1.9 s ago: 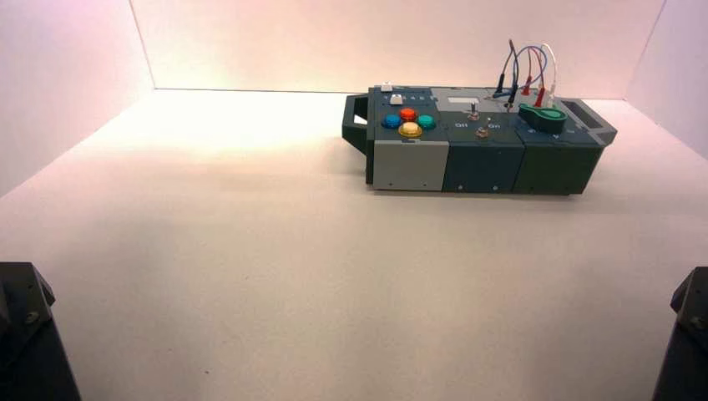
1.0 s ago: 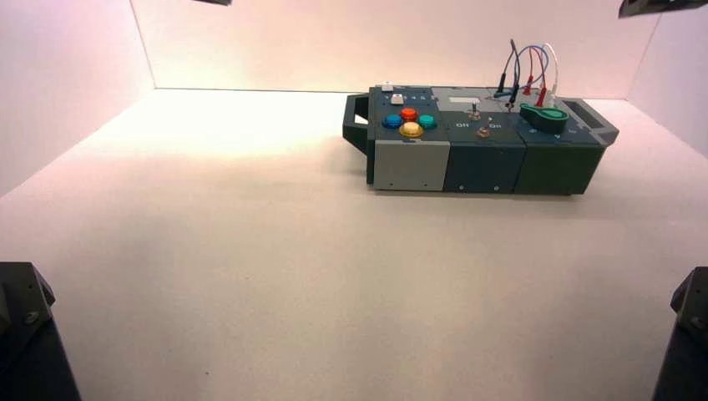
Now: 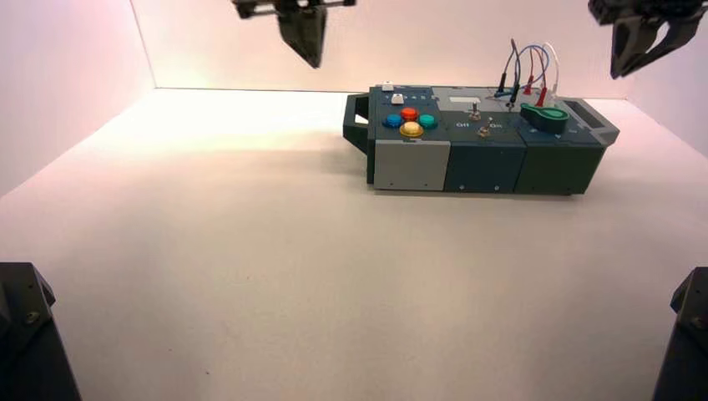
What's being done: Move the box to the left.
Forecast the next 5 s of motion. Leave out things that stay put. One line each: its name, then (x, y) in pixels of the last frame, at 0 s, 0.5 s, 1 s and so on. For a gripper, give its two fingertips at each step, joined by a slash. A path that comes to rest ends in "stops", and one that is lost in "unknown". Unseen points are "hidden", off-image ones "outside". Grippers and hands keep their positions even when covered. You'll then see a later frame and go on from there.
control box with buttons and wires: (478, 137) (478, 137) (478, 137) (478, 137) (478, 137) (478, 137) (461, 138) (420, 138) (385, 138) (351, 140) (313, 138)
robot's left gripper: (313, 57)/(313, 57) (335, 90)/(335, 89) (354, 98)/(355, 98) (365, 114)/(365, 114) (364, 120)/(364, 120) (362, 121)/(363, 121) (358, 122)/(358, 122) (319, 122)/(319, 122) (276, 122)/(276, 122) (241, 122)/(241, 122) (202, 123)/(202, 123)
robot's right gripper: (619, 70)/(640, 68) (642, 95)/(643, 95) (632, 94)/(633, 94) (624, 103)/(624, 103) (606, 112)/(607, 112) (591, 125)/(591, 125) (576, 126)/(576, 126) (531, 123)/(531, 123) (488, 116)/(488, 116) (468, 119)/(469, 119) (422, 126)/(422, 126)

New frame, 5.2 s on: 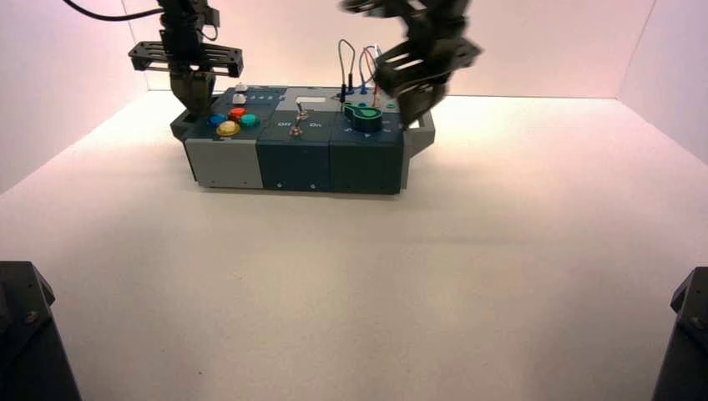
control box with buttons and wires: (301, 136) (286, 130) (281, 128) (278, 128) (269, 128) (255, 127) (242, 125) stops
robot's left gripper: (188, 122)/(188, 122) (170, 120)/(170, 120) (170, 120)/(170, 120) (169, 121)/(169, 121) (152, 124)/(152, 124) (132, 125)/(132, 125) (126, 116)/(126, 116) (116, 91)/(116, 91) (134, 54)/(134, 54) (133, 36)/(133, 36) (132, 36)/(133, 36)
robot's right gripper: (398, 129)/(398, 129) (379, 134)/(379, 134) (430, 100)/(430, 100) (407, 112)/(407, 112) (392, 113)/(392, 112) (353, 118)/(353, 118) (350, 120)/(351, 120) (348, 124)/(348, 123) (354, 90)/(354, 89) (347, 96)/(347, 95) (350, 103)/(350, 103)

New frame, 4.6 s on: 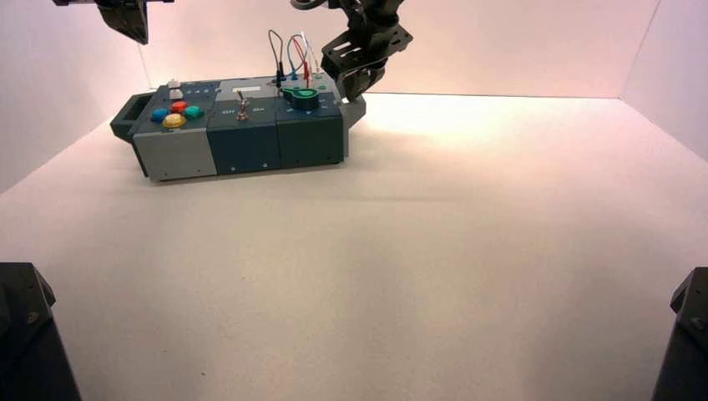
control box with buttons and wires: (239, 125) (241, 126) (241, 127) (240, 128) (240, 128) (240, 128) (236, 128) (230, 128) stops
robot's left gripper: (132, 36)/(133, 36) (132, 36)/(133, 36) (132, 37)/(133, 37) (131, 43)/(132, 43) (131, 42)/(131, 42) (126, 48)/(126, 48) (124, 46)/(125, 46) (124, 46)/(124, 46) (124, 46)/(124, 46) (124, 46)/(124, 46) (154, 33)/(154, 33)
robot's right gripper: (346, 99)/(347, 98) (350, 105)/(351, 105) (344, 113)/(345, 113) (335, 123)/(335, 123) (336, 118)/(337, 117) (358, 106)/(360, 104) (378, 102)/(380, 100) (363, 111)/(363, 111) (347, 119)/(347, 118) (379, 113)/(380, 112) (438, 60)/(440, 60)

